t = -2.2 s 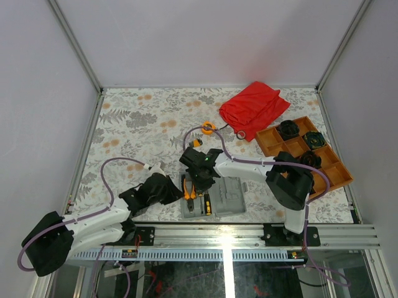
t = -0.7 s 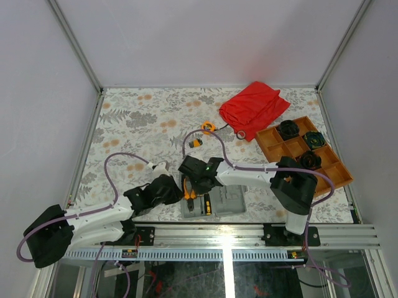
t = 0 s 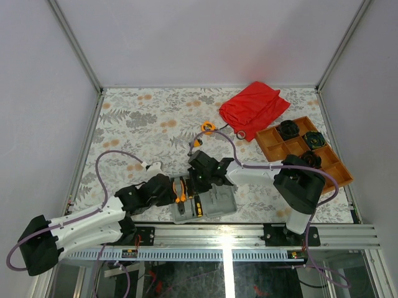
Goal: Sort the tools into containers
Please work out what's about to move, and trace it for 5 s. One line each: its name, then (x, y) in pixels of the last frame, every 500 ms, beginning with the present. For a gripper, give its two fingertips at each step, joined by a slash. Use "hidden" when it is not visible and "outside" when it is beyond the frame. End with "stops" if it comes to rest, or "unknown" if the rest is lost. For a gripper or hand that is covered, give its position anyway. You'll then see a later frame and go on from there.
robot's left gripper: (170, 197)/(176, 196) (181, 181)/(186, 180) (189, 183)/(193, 183) (193, 183)/(196, 183) (190, 185)/(194, 185) (191, 186)/(195, 185) (191, 186)/(195, 185) (193, 186)/(196, 186) (193, 186)/(196, 186) (192, 186)/(195, 186) (190, 185)/(192, 185)
robot's right gripper: (192, 195)/(192, 195) (198, 196)/(200, 195) (209, 200)/(212, 200) (208, 203)/(209, 202) (201, 204)/(203, 203) (200, 204)/(202, 203) (199, 207)/(200, 207) stops

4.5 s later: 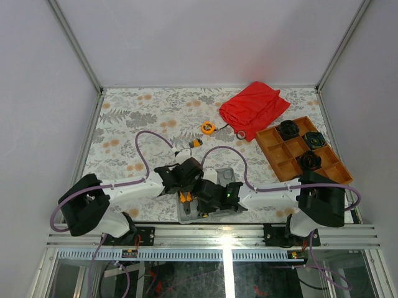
grey tool case with tools: (207, 196) (205, 194) (201, 191) (197, 189) (193, 186) (188, 186) (201, 192) (216, 188) (218, 187) stops
robot's left gripper: (192, 186)/(195, 186) (190, 185)/(192, 185) (186, 183)/(188, 183) (184, 183)/(186, 182) (182, 182)/(184, 181) (174, 178)/(176, 178) (187, 185)/(189, 185) (192, 194)/(192, 194) (190, 195)/(190, 195) (188, 189)/(188, 189) (186, 188)/(187, 188)
robot's right gripper: (199, 208)/(199, 208) (198, 207)/(198, 207) (197, 206)/(197, 206) (196, 205)/(196, 205) (193, 205)/(193, 205) (182, 204)/(182, 204) (195, 210)/(195, 210) (213, 206)/(213, 206) (217, 203)/(217, 203) (221, 193)/(226, 191) (224, 185)/(230, 184)

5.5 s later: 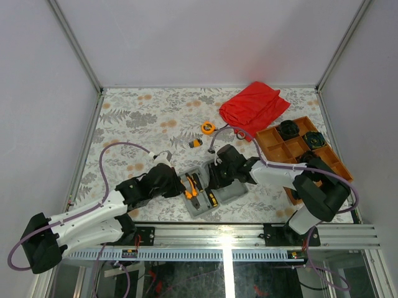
grey tool case with tools: (213, 188) (210, 190) (208, 192) (205, 194) stops
slim black and yellow screwdriver: (200, 190) (199, 193) (198, 196) (197, 199) (197, 199) (197, 199) (197, 199) hidden (197, 199) hidden hidden
robot's right gripper: (210, 188)/(214, 186) (201, 195)/(205, 192) (205, 186)/(210, 182) (205, 203)/(210, 200) (202, 206)/(207, 204) (203, 206)/(208, 204) (202, 212)/(205, 211) (201, 213)/(204, 211) (202, 210)/(204, 209) (204, 211)/(204, 211) (207, 211)/(207, 210)

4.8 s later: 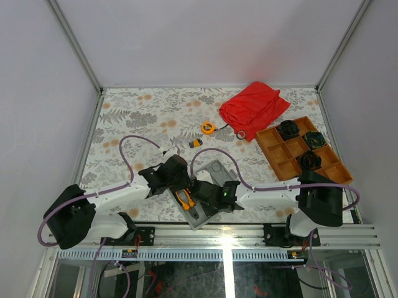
grey tool case with tools: (205, 194) (205, 194) (205, 194) (205, 194) (207, 194) (210, 194) (213, 194) (216, 195) (214, 197) stops
robot's left gripper: (186, 184)/(191, 182) (186, 184)/(191, 183) (185, 181)/(191, 180) (186, 185)/(190, 184) (190, 184)/(192, 183) (193, 182)/(194, 182) (199, 181)/(199, 181) (201, 180)/(202, 180) (199, 180)/(200, 180) (194, 186)/(197, 186) (186, 184)/(192, 183)
robot's right gripper: (207, 210)/(207, 210) (207, 211)/(207, 211) (207, 211)/(207, 211) (206, 211)/(207, 211) (206, 211)/(206, 210) (207, 211)/(207, 211) (208, 211)/(208, 211) (207, 210)/(207, 210) (205, 211)/(205, 211) (204, 211)/(208, 209) (208, 192)/(221, 183)

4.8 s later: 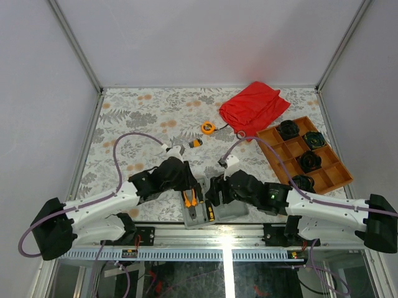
robot's left gripper: (191, 181)/(196, 181) (175, 197)/(183, 195) (178, 201)/(186, 199) stops
robot's right gripper: (205, 195)/(218, 188) (205, 196)/(215, 178) (206, 207)/(203, 187) (203, 199)/(199, 180) (206, 201)/(202, 181) (207, 200)/(204, 181) (207, 194)/(206, 175) (207, 194)/(206, 175) (207, 195)/(206, 176) (207, 196)/(207, 176) (207, 181)/(218, 166)

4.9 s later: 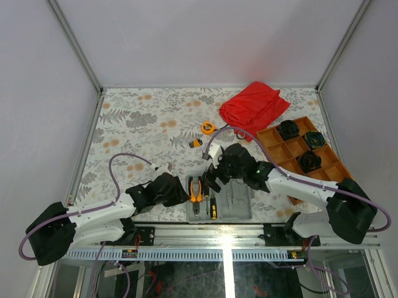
grey tool case with tools: (219, 198) (218, 198) (217, 198) (215, 198) (209, 197) (205, 196) stops
slim black and yellow screwdriver: (206, 196) (205, 196) (205, 196) (202, 196) (197, 197) (193, 198) stops
robot's left gripper: (181, 199)/(189, 197) (176, 199)/(185, 197) (174, 194)/(184, 191) (171, 189)/(182, 186) (173, 187)/(183, 185) (176, 185)/(186, 182) (176, 183)/(187, 180) (179, 183)/(189, 180) (182, 183)/(188, 182) stops
robot's right gripper: (205, 183)/(214, 166) (218, 183)/(232, 180) (212, 190)/(222, 188) (208, 188)/(213, 186) (197, 188)/(201, 185) (200, 183)/(212, 176) (222, 184)/(241, 177) (213, 191)/(221, 188) (202, 196)/(207, 195) (203, 197)/(207, 197) (197, 201)/(200, 200)

